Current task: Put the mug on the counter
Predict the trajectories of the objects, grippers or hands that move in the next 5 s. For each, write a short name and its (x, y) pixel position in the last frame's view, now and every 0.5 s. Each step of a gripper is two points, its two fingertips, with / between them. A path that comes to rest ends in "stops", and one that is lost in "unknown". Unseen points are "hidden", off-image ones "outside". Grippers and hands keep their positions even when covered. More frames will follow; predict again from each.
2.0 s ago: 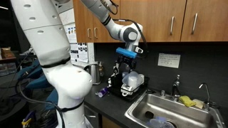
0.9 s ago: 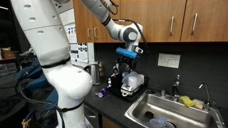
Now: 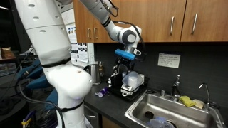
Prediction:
gripper: (126, 75)/(117, 70) (123, 80)/(114, 75) (126, 84)/(117, 81) (124, 86)/(115, 84) (129, 86)/(121, 86) (132, 84)/(125, 85) (125, 86)/(117, 86) (128, 86)/(120, 86) (132, 86)/(125, 86) (133, 87)/(126, 88) (132, 88)/(127, 89)

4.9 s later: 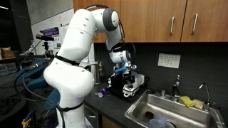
gripper: (132, 88)/(126, 89) (132, 88)/(127, 89) (132, 88)/(127, 89) (133, 85)/(130, 85) (135, 77)/(135, 77) (134, 76)/(134, 76) (127, 80)/(127, 80) (122, 91)/(121, 91) (123, 91)/(121, 91) (123, 91)/(121, 91) (126, 89)/(121, 90)

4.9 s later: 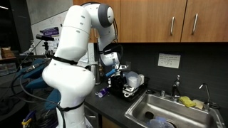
white mug: (128, 91) (128, 91) (128, 91) (128, 91) (129, 90) (129, 90) (127, 89) (126, 86) (124, 84) (119, 83) (116, 85)
gripper: (125, 89)/(121, 90) (127, 87)/(122, 89) (129, 89)/(124, 92) (132, 87)/(127, 91) (132, 87)/(130, 89) (132, 88)/(131, 89) (132, 88)/(131, 88) (129, 85)/(128, 85) (128, 82)/(128, 82) (124, 82)/(123, 82) (121, 85)/(120, 85)

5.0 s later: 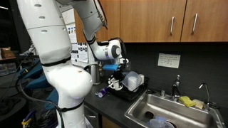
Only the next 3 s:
white mug: (116, 85) (112, 87) (108, 90) (106, 93) (108, 94) stops
gripper: (121, 85)/(120, 85) (117, 88)/(116, 88) (113, 91)/(112, 91) (110, 97)/(109, 96) (112, 97)/(111, 96) (114, 98)/(111, 96) (121, 95)/(114, 91)

